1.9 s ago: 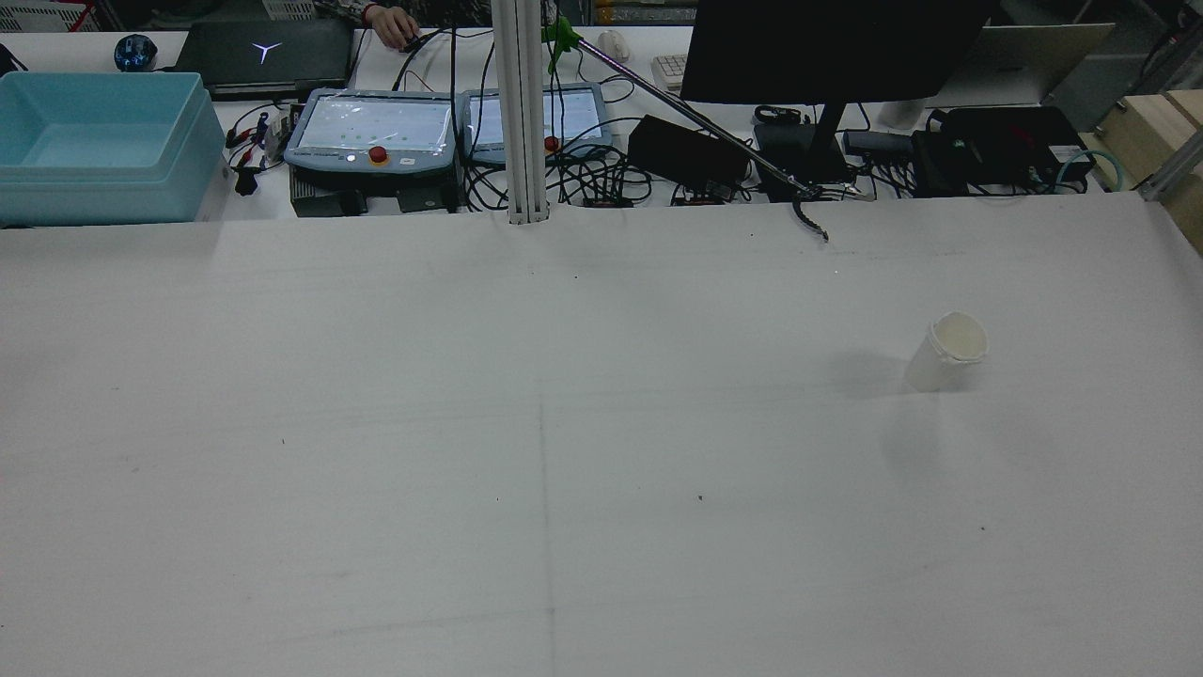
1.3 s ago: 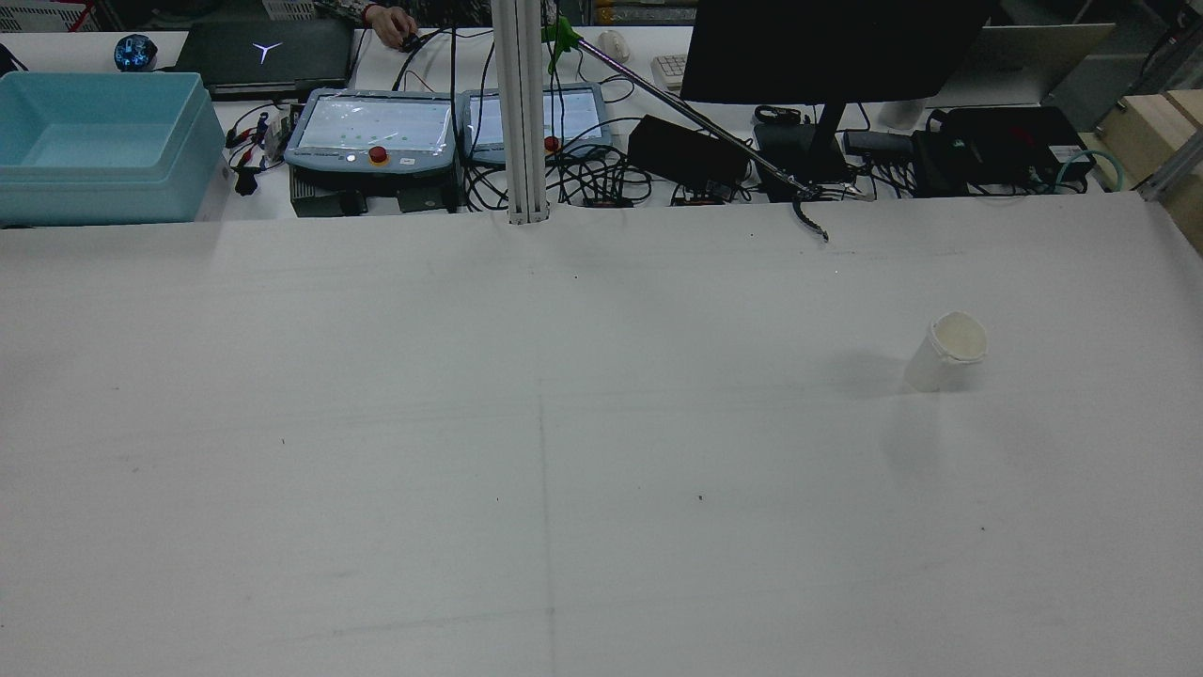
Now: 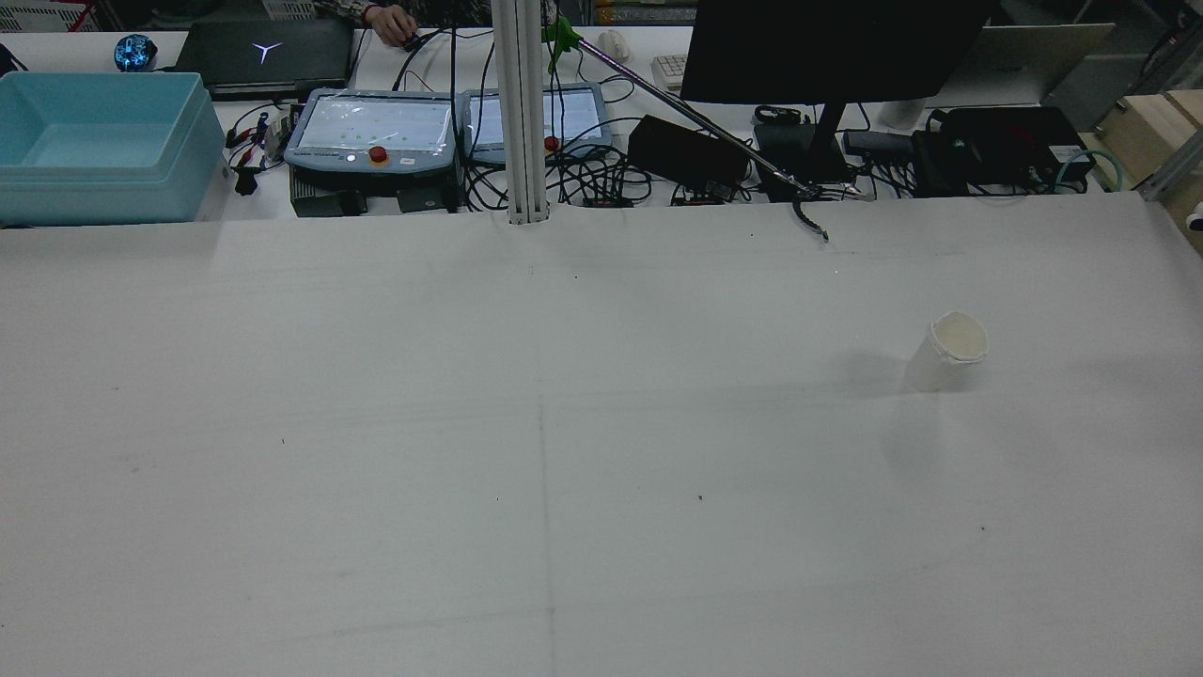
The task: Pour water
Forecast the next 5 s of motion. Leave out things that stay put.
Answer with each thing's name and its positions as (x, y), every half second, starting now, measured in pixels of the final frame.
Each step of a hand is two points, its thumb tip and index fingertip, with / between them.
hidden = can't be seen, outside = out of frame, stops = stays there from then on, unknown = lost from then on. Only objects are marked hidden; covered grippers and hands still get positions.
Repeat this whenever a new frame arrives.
right robot hand: (1201, 254)/(1188, 224) (1201, 255)/(1176, 229) (1201, 252)/(1173, 227) (1187, 241)/(1170, 222) (1163, 230)/(1165, 217) (1157, 234)/(1160, 220) stops

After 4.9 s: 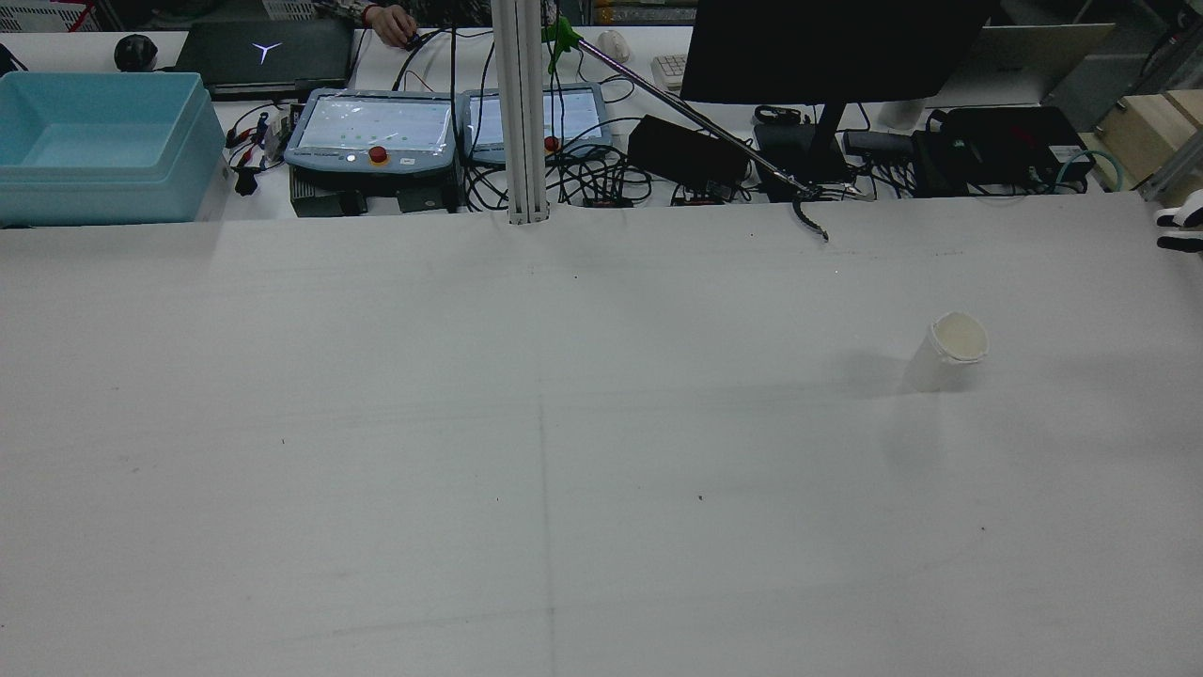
white paper cup: (947, 352) (947, 352) (947, 352) (946, 351) (937, 348) (928, 345) (926, 332) (951, 284) (948, 243) (851, 226) (754, 209)
beige mug: hidden hidden hidden hidden hidden hidden hidden hidden (61, 410) (236, 437) (411, 464)
left robot hand: outside outside outside outside outside outside outside outside (103, 446)/(115, 397) (271, 480)/(286, 431) (439, 515)/(458, 464)
right robot hand: (1158, 243)/(1158, 222) (1157, 247)/(1157, 223) (1135, 290)/(1130, 254) (1079, 333)/(1059, 258) (1013, 346)/(999, 279) (946, 360)/(939, 300) (900, 360)/(897, 306) (923, 312)/(914, 263) (923, 274)/(904, 224) (840, 274)/(803, 198) (757, 273)/(701, 171)

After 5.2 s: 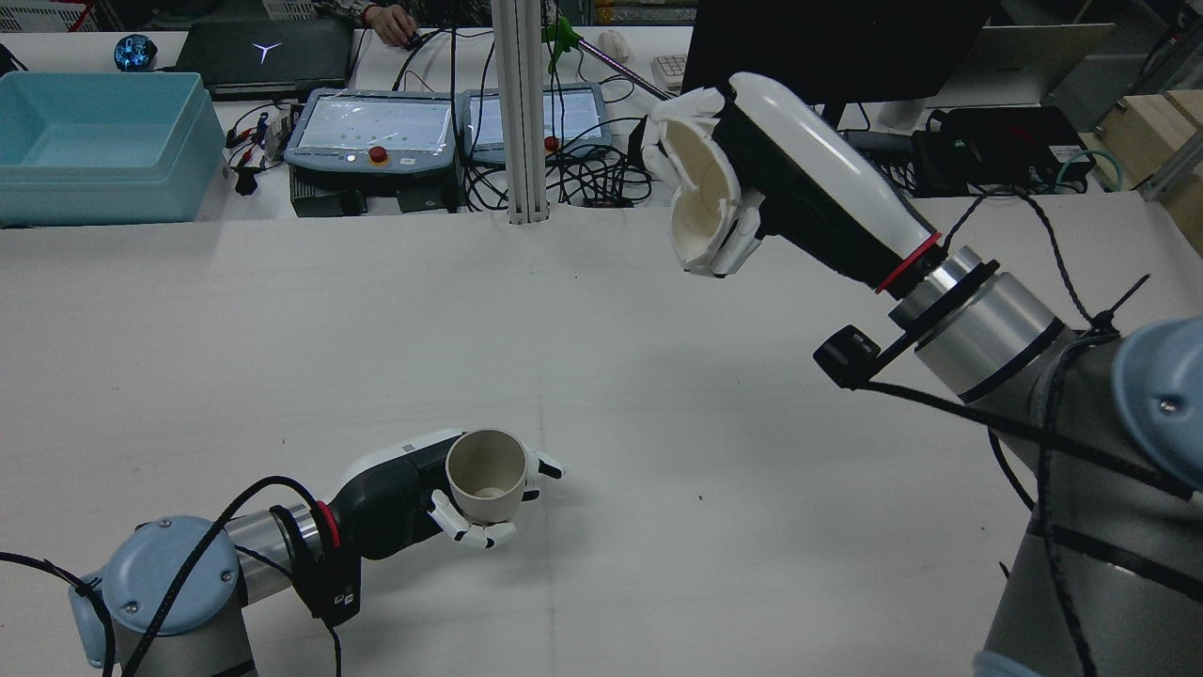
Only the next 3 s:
white paper cup: (710, 201) (581, 357) (637, 337) (852, 216) (998, 200) (1039, 267) (1057, 279)
beige mug: (489, 476) (512, 466) (528, 459) (390, 443) (200, 401) (43, 370) (0, 372)
left robot hand: (513, 530)/(534, 480) (538, 522)/(557, 474) (553, 515)/(571, 466) (421, 494)/(436, 442) (240, 443)/(254, 390) (72, 405)/(87, 354) (7, 402)/(14, 352)
right robot hand: (720, 273)/(656, 160) (599, 419)/(531, 321) (649, 399)/(592, 303) (836, 250)/(811, 186) (969, 220)/(958, 176) (1016, 287)/(1002, 244) (1047, 284)/(1026, 228)

